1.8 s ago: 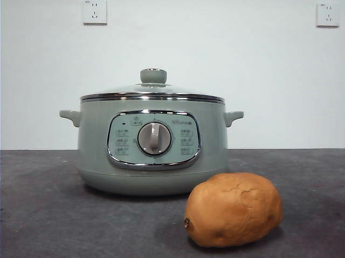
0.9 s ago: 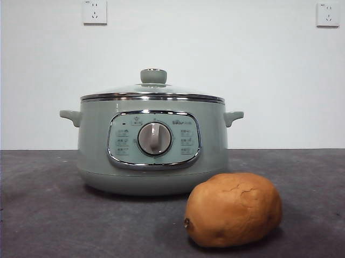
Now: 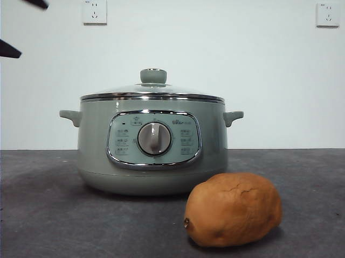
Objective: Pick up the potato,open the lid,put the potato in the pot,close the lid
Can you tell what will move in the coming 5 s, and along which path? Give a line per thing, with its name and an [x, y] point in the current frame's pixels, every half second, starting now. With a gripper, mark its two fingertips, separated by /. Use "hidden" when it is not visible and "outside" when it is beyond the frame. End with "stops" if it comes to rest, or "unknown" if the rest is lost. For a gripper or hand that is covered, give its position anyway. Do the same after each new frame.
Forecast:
orange-brown potato: [233, 210] [233, 210] [233, 210] [233, 210] [233, 210] [234, 209] [262, 157] [293, 56] [308, 3] [308, 0] [285, 6]
glass pot lid with green knob: [153, 90] [153, 90] [153, 90] [153, 90] [153, 90] [153, 90] [153, 90] [153, 90] [153, 90] [153, 90] [144, 81]
left gripper: [20, 55]/[47, 7] [19, 62]/[48, 5] [19, 66]/[48, 4] [15, 70]/[44, 6] [10, 75]/[39, 10] [9, 76]/[38, 11] [26, 58]/[56, 5] [85, 46]/[118, 13] [132, 69]/[168, 54] [142, 84]/[172, 79] [136, 72]/[157, 71]
right gripper: outside outside [275, 54]/[300, 91] [253, 132]/[265, 136] [234, 188]/[247, 176] [224, 217]/[241, 197] [244, 160]/[271, 152] outside outside outside outside

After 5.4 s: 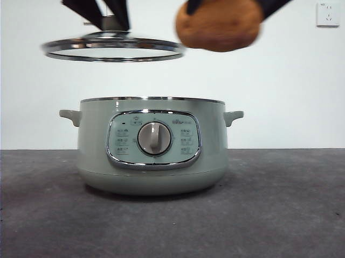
orange-brown potato: [219, 23] [157, 93] hidden hidden hidden hidden hidden hidden hidden hidden hidden
glass pot lid with green knob: [113, 45] [43, 48] [42, 48] [51, 50] [88, 61] [134, 78] [152, 87] [150, 89] [154, 91] stops
left gripper: [106, 31]/[127, 30] [35, 34]/[59, 36] [34, 35]/[58, 36] [43, 36]/[67, 37] [78, 47]/[102, 46] [123, 66]/[148, 65] [142, 78]/[165, 77] [141, 81]/[163, 80] [140, 85]/[168, 80] [109, 49]/[145, 43] [78, 4]/[112, 0]
right gripper: [190, 12]/[249, 27] [135, 92]/[182, 94] [134, 122]/[185, 125] [148, 78]/[201, 81] [175, 0]/[223, 4] outside outside outside outside outside outside

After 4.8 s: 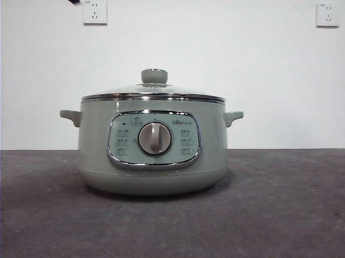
left gripper: [78, 4]/[112, 0] outside outside [6, 2]/[35, 0] outside outside outside outside outside outside outside

